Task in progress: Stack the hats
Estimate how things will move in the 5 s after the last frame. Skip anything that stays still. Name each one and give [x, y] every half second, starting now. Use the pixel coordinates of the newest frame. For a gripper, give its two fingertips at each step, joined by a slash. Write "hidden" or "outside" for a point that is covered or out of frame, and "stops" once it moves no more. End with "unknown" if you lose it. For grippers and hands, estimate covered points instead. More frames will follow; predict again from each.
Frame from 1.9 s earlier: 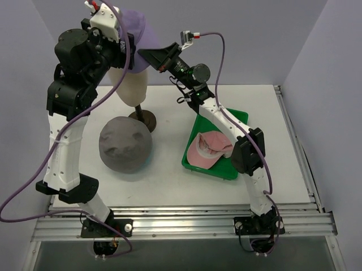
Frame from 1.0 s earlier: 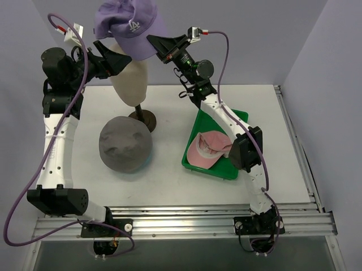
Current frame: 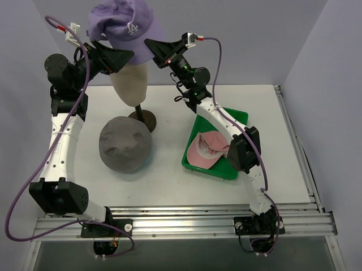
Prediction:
purple baseball cap: [126, 29] [130, 35] [126, 36] [121, 32] [121, 28] [122, 32] [125, 46] [126, 53] [122, 53] stops
robot's left gripper: [123, 52]/[132, 51] [133, 52]/[133, 52] [126, 51]/[126, 51] [122, 48]/[122, 48] [118, 38]/[118, 38] [120, 50]/[120, 50] [118, 61]/[118, 61] [116, 67]/[116, 67] [113, 68]/[113, 68] stops
robot's right gripper: [145, 41]/[144, 41] [149, 47]/[147, 50] [154, 54]/[152, 57] [162, 40]/[159, 42] [147, 61]/[150, 63] [149, 59]/[153, 60] [151, 58]/[156, 58] [147, 65]/[151, 65] [143, 69]/[148, 69] [142, 72]/[147, 74] [143, 67]/[147, 69]

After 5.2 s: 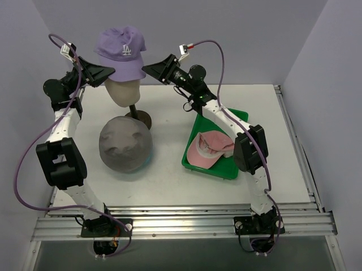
purple baseball cap: [122, 53] [122, 53] [121, 53] [121, 53] [119, 52] [117, 54] [116, 57] [115, 63] stops
beige mannequin head on stand: [125, 84] [125, 84] [125, 84] [125, 83] [123, 83] [122, 82] [120, 79] stops
robot's left gripper: [114, 70]/[114, 70] [115, 70]/[115, 70] [115, 70]/[115, 70] [114, 69]/[114, 69] [111, 71]/[110, 70] [108, 71]/[108, 71] [109, 76]/[109, 76] [110, 83]/[110, 83] [110, 87]/[108, 83] [93, 82]/[93, 75] [79, 69]/[84, 62]
robot's right gripper: [143, 68]/[147, 71] [143, 70]/[146, 73] [145, 69]/[146, 71] [145, 69]/[145, 70] [143, 70]/[143, 70] [142, 71]/[142, 71] [138, 72]/[138, 72] [139, 74]/[139, 74] [141, 77]/[142, 77] [147, 78]/[148, 78] [155, 79]/[156, 79]

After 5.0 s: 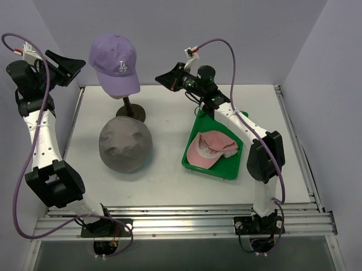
robot's left gripper: [79, 69]/[84, 61] [85, 63]/[89, 59] [90, 55]/[95, 55] [90, 59]/[96, 59] [94, 60]/[95, 60] [94, 62]/[94, 62] [96, 67]/[97, 67] [97, 69]/[98, 68] [95, 71]/[100, 69] [86, 67]/[93, 63] [83, 76]/[91, 70]
robot's right gripper: [156, 79]/[157, 79] [159, 81]/[160, 81] [163, 81]/[164, 80] [164, 81]/[165, 80] [164, 80]/[165, 80] [164, 81]/[165, 81] [164, 81]/[165, 81] [164, 81]/[165, 81] [164, 82]/[165, 82] [157, 73]/[159, 73] [151, 79]/[152, 78]

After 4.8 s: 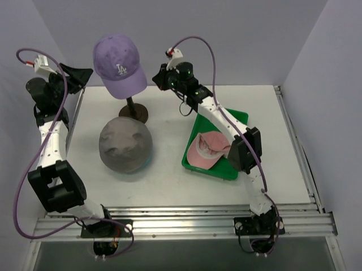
robot's left gripper: [84, 74]/[91, 69] [85, 77]/[92, 71] [95, 85]/[95, 85] [105, 83]/[105, 83] [109, 82]/[109, 82] [110, 82]/[110, 82] [110, 82]/[110, 82] [110, 82]/[110, 82] [92, 92]/[93, 91] [76, 68]/[78, 64] [94, 66]/[96, 62]
robot's right gripper: [153, 78]/[154, 78] [148, 82]/[149, 81] [147, 86]/[149, 85] [156, 80]/[157, 80] [150, 76]/[151, 76] [145, 81]/[146, 80] [143, 83]/[145, 82] [141, 86]/[143, 86] [158, 91]/[159, 91] [175, 84]/[177, 83] [182, 97]/[184, 97]

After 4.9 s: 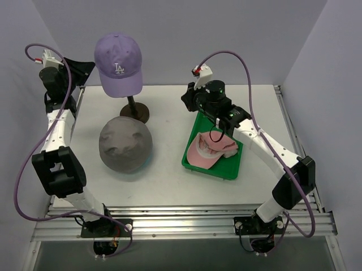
robot's left gripper: [91, 66]/[93, 63] [97, 65]/[99, 62] [76, 84]/[81, 76] [119, 105]/[134, 101] [143, 134]/[160, 135] [138, 137]/[155, 140] [137, 135]/[154, 139] stops
robot's right gripper: [182, 98]/[183, 97] [186, 94]/[187, 93] [201, 104]/[204, 104] [206, 128]/[215, 127] [193, 135]/[203, 138] [192, 141]/[200, 145] [190, 143]/[196, 145] [194, 144]/[199, 146] [194, 140]/[198, 141] [193, 140]/[196, 141] [191, 140]/[196, 141]

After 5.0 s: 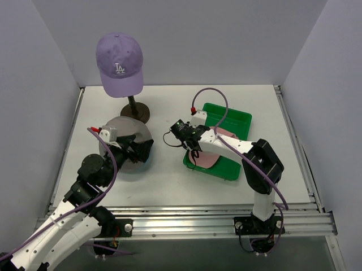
pink baseball cap: [211, 146] [212, 146] [215, 145] [206, 134] [186, 111] [173, 123] [168, 128] [169, 123] [164, 118] [161, 117] [160, 85]
robot's left gripper: [136, 135]/[152, 139] [136, 135]/[152, 139] [135, 135]/[151, 139] [144, 130]/[161, 135] [154, 130]/[167, 141] [153, 128]/[163, 142] [159, 121]/[170, 133] [165, 123]/[165, 123] [165, 116]/[165, 116] [159, 115]/[159, 115] [158, 117]/[158, 117]
robot's right gripper: [191, 140]/[196, 141] [194, 142]/[198, 143] [198, 145]/[200, 145] [196, 126]/[198, 127] [191, 118]/[193, 118] [185, 132]/[186, 131] [177, 134]/[178, 134] [179, 137]/[182, 135] [171, 134]/[177, 131] [169, 131]/[176, 127] [167, 132]/[168, 131]

